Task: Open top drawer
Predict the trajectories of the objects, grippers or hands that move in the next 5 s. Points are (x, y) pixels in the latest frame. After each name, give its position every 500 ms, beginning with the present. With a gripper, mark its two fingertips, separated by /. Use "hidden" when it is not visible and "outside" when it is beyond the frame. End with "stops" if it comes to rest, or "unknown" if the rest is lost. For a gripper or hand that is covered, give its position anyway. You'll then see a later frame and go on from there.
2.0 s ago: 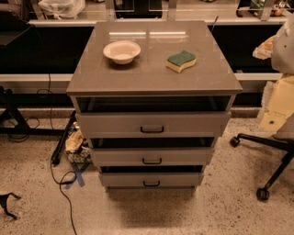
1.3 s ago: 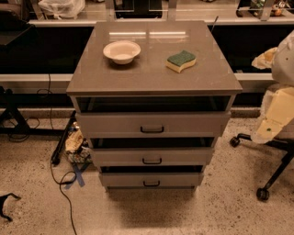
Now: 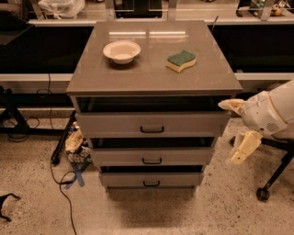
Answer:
robot gripper with yellow fingers: (219, 105)/(232, 162) (205, 107)/(218, 163) (191, 108)/(203, 161) (192, 108)/(204, 162) (190, 106)/(201, 157) (187, 102)/(197, 152) (183, 102)/(191, 149) (184, 109)/(185, 140) (185, 112)/(185, 134) (185, 113)/(186, 130) (185, 113)/(186, 130)

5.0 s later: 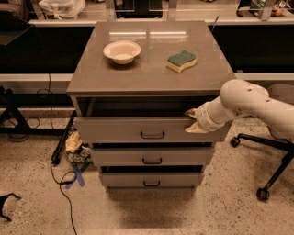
grey top drawer with black handle: (153, 118) (153, 118) (153, 119) (153, 119) (153, 119) (153, 120) (153, 121) (153, 121) (153, 122) (153, 123) (154, 125)
robot gripper with yellow fingers: (185, 113)/(186, 130) (185, 114)/(186, 130) (186, 116)/(188, 141) (184, 108)/(193, 151) (183, 108)/(195, 157) (185, 113)/(198, 161) (193, 117)/(203, 168) (194, 117)/(203, 168) (194, 119)/(200, 162) (193, 121)/(196, 152) (193, 126)/(195, 148)

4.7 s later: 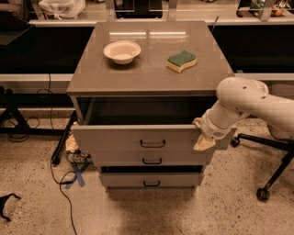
grey top drawer with black handle: (153, 123) (154, 126) (154, 128) (154, 128) (154, 129) (154, 129) (154, 129) (154, 130) (154, 130) (154, 135) (155, 139)
robot gripper with yellow fingers: (193, 122)/(194, 149) (193, 128)/(195, 148) (193, 133)/(195, 148) (193, 133)/(195, 148) (192, 134)/(195, 149) (192, 130)/(200, 161) (192, 120)/(207, 168) (196, 125)/(209, 170) (200, 134)/(206, 168) (202, 144)/(206, 163) (206, 151)/(209, 168)

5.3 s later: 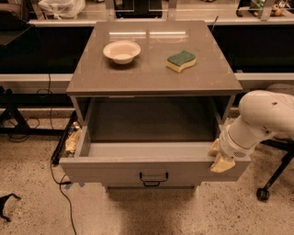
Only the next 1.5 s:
robot gripper with yellow fingers: (208, 154)/(211, 170) (208, 155)/(212, 171) (210, 145)/(219, 180) (212, 135)/(227, 189)

